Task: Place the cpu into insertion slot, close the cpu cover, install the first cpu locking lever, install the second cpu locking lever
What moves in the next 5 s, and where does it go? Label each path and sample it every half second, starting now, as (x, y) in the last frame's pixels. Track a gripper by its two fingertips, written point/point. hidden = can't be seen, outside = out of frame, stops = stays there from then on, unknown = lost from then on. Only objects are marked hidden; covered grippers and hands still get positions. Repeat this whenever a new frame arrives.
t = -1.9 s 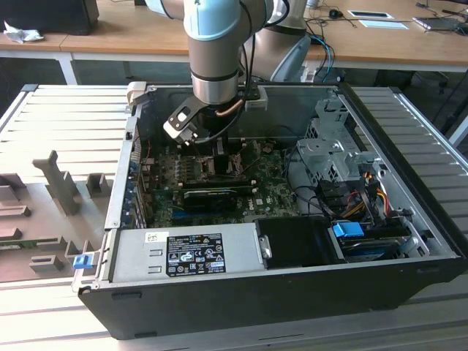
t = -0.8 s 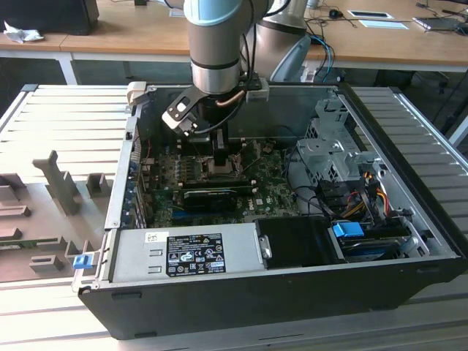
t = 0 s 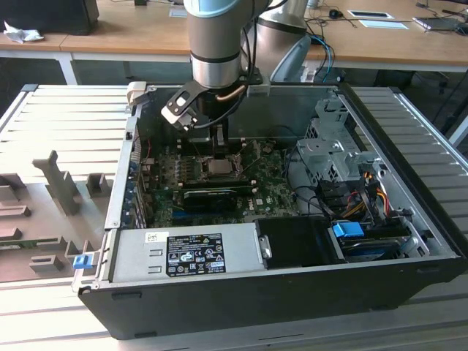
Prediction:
gripper: (220, 163)/(220, 163) (220, 162)/(220, 162) (226, 162)/(226, 162) (227, 161)/(226, 161) (227, 157)/(227, 156) (229, 155)/(229, 155) (229, 153)/(229, 153) (233, 152)/(233, 152) (235, 152)/(235, 152) stops

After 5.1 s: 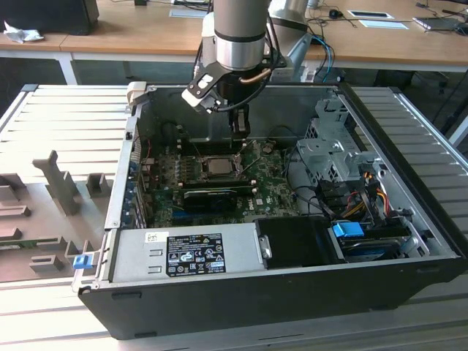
gripper: (237, 151)/(237, 151) (238, 150)/(238, 150) (241, 149)/(241, 149) (244, 149)/(244, 149) (247, 149)/(247, 149) (249, 149)/(249, 148) (253, 148)/(253, 148) (256, 148)/(256, 148) (262, 148)/(262, 148) (267, 148)/(267, 148) (270, 150)/(270, 150)

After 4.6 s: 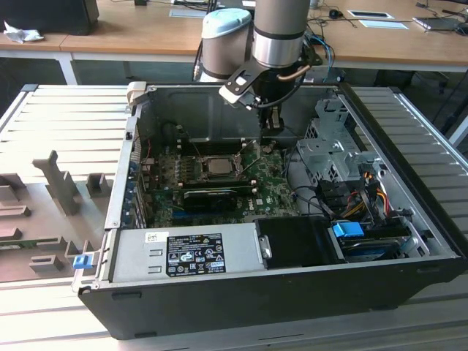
metal cpu socket cover: (249, 156) (249, 156) (248, 156) (246, 155) (245, 155) (243, 155) (240, 155) (234, 156) (229, 159) (224, 162) (222, 164)
gripper: (268, 148)/(268, 148) (270, 151)/(270, 151) (265, 153)/(265, 152) (261, 153)/(261, 153) (260, 153)/(260, 153) (256, 153)/(256, 153) (249, 154)/(248, 153) (240, 154)/(240, 154) (233, 156)/(233, 156) (229, 159)/(229, 159) (225, 160)/(225, 160)

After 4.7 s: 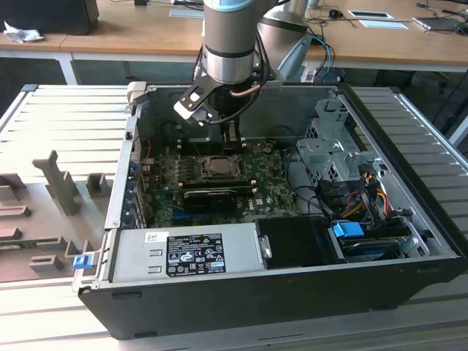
gripper: (227, 160)/(227, 160) (224, 160)/(224, 160) (223, 160)/(223, 160) (222, 160)/(222, 160) (222, 157)/(222, 157) (222, 156)/(222, 156) (223, 155)/(222, 155) (223, 153)/(223, 153) (223, 148)/(223, 148) stops

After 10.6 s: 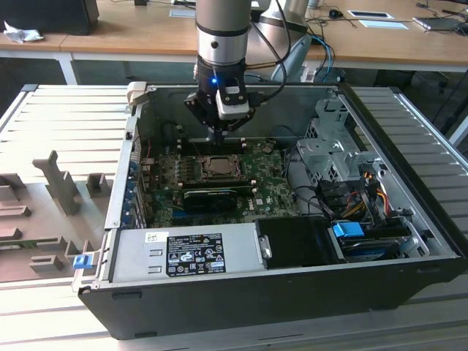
gripper: (219, 147)/(219, 147) (218, 147)/(218, 147) (218, 148)/(218, 148) (217, 148)/(217, 148) (212, 148)/(212, 148) (201, 149)/(201, 149) (191, 150)/(191, 150) (183, 151)/(183, 151) (181, 149)/(181, 149) (181, 146)/(181, 146) (181, 144)/(181, 144)

